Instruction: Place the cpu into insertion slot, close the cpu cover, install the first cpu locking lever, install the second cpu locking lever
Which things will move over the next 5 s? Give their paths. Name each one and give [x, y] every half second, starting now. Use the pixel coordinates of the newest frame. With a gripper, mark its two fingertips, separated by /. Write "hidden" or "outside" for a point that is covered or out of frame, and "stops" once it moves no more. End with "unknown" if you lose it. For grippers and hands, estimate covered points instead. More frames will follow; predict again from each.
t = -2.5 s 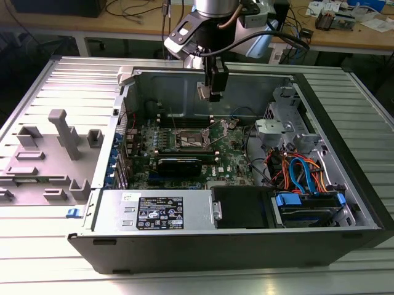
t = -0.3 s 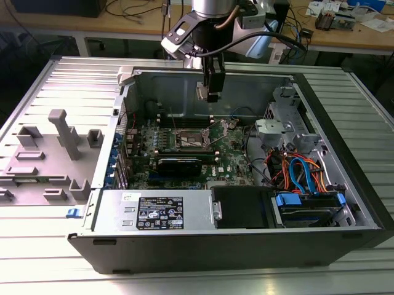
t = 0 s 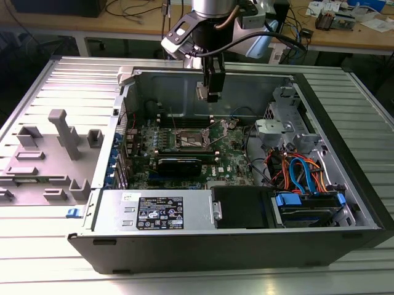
silver square CPU: [207, 93] [207, 94] [207, 96] [207, 100] [207, 102] [207, 102] [207, 104] [206, 106] stops
gripper: [211, 101]/[208, 88] [211, 101]/[208, 89] [211, 103]/[208, 90] [211, 107]/[208, 94] [210, 109]/[207, 97] [210, 110]/[207, 97] [209, 112]/[207, 99] [208, 115]/[207, 102] stops

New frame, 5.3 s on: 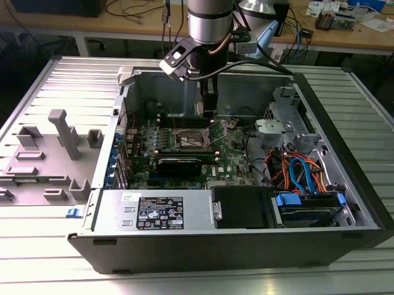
silver square CPU: [205, 108] [205, 108] [205, 108] [204, 109] [202, 112] [199, 115] [197, 117] [196, 118] stops
gripper: [208, 116]/[206, 104] [208, 116]/[206, 104] [208, 116]/[206, 104] [207, 116]/[205, 104] [203, 118]/[202, 106] [202, 123]/[201, 110] [199, 126]/[198, 113] stops

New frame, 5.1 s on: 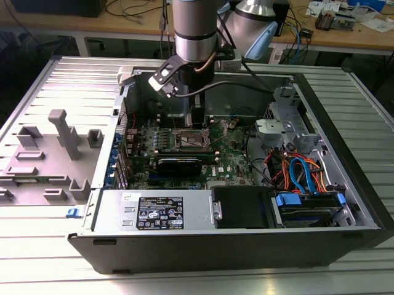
silver square CPU: [194, 120] [193, 123] [192, 126] [191, 129] [190, 131] [190, 134] [190, 135] stops
gripper: [197, 127]/[196, 115] [197, 130]/[196, 118] [193, 133]/[192, 121] [193, 136]/[192, 124] [193, 139]/[192, 127] [192, 142]/[192, 129] [192, 144]/[191, 132] stops

